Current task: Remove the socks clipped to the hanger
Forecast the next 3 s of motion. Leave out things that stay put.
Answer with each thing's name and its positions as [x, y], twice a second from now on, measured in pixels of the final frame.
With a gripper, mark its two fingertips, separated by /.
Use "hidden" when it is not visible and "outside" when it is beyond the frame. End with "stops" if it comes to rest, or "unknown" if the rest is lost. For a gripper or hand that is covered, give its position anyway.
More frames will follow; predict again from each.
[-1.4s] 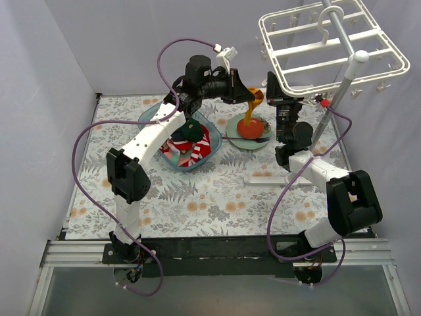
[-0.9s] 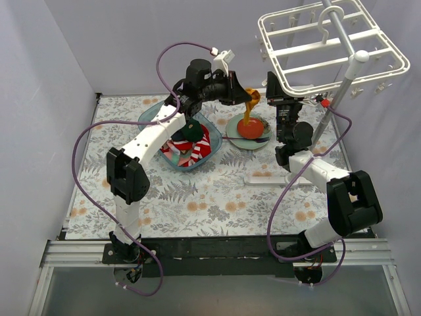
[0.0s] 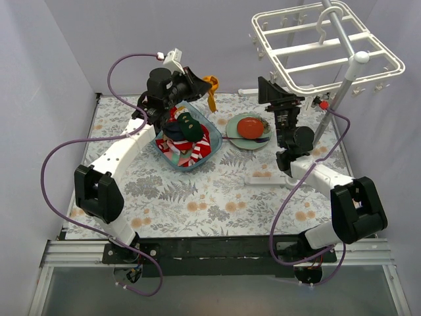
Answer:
orange sock: [211, 91] [203, 98] [193, 106] [184, 115] [171, 123] [159, 131] hidden
robot's left gripper: [210, 85]/[212, 85] [203, 91]/[204, 90] [194, 95]/[195, 95] [177, 107]/[178, 106] [160, 118]/[175, 105] [162, 122]/[181, 111] [181, 148]/[201, 148]
robot's right gripper: [261, 77]/[270, 80] [255, 89]/[265, 92] [246, 102]/[257, 104] [233, 117]/[245, 118] [213, 139]/[227, 136] [201, 158]/[218, 151] [219, 160]/[237, 154]

